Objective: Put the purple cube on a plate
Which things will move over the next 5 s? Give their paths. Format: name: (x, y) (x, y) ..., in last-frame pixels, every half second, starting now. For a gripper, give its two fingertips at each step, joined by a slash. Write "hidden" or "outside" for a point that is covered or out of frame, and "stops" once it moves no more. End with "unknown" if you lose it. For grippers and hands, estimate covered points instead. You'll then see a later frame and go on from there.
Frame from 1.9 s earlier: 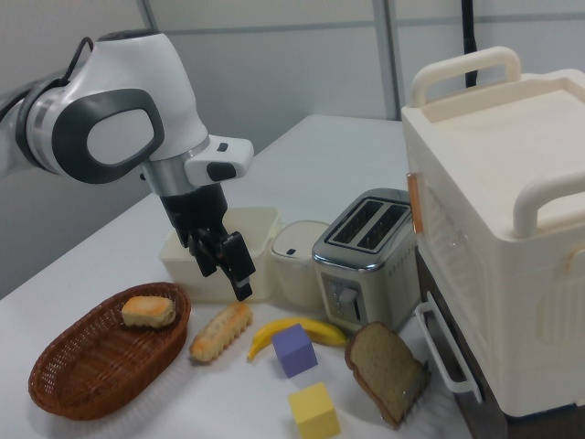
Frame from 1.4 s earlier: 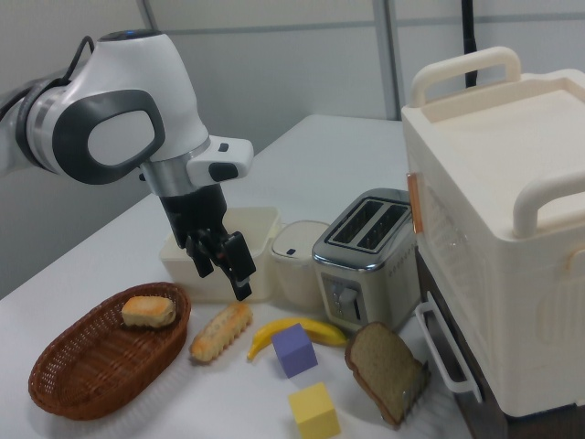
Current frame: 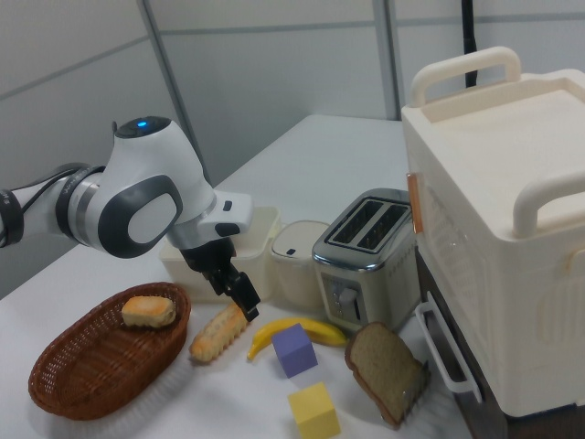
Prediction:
gripper: (252, 317)/(224, 293) (265, 318)/(241, 291) (273, 328)/(254, 298) (293, 351)/(280, 317) (300, 358)/(287, 324) (301, 363)/(287, 330) (301, 361)/(289, 336) (298, 354)/(297, 352) (299, 335)/(298, 333) (300, 344)/(293, 329) (302, 342)/(286, 312)

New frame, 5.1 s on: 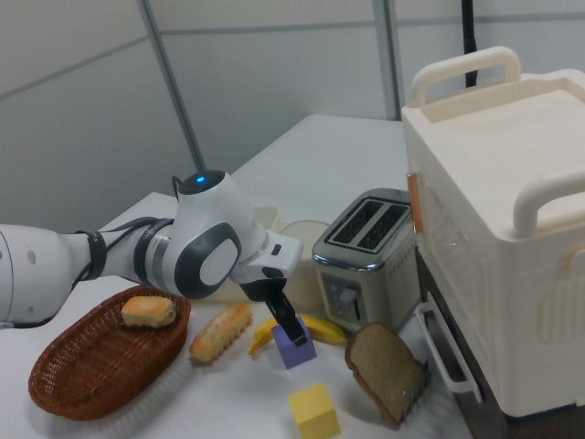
purple cube: (294, 343) (294, 343) (294, 343) (294, 344) (294, 345) (293, 346) (293, 346) (293, 345) (300, 351) (325, 372) (350, 394)
gripper: (302, 341)/(285, 311) (293, 334)/(274, 306) (299, 337)/(280, 309) (300, 338)/(280, 311) (301, 339)/(282, 311) (304, 335)/(284, 307) (302, 341)/(283, 313) (302, 349)/(283, 322) (301, 346)/(289, 330) (296, 326)/(286, 310) (317, 352)/(306, 332)

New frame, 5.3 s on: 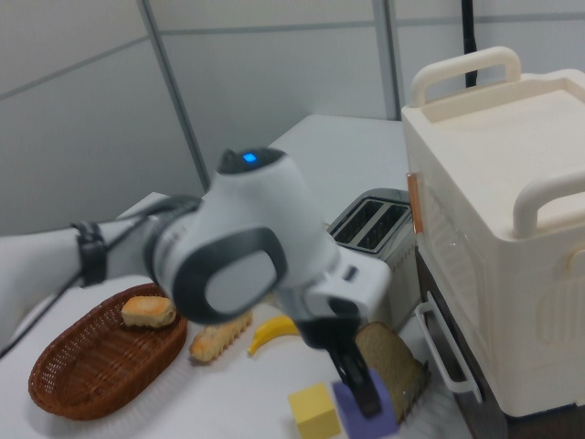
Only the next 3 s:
gripper: (369, 407)/(357, 382) outside outside outside outside (298, 315)/(271, 289) (214, 253)/(188, 236)

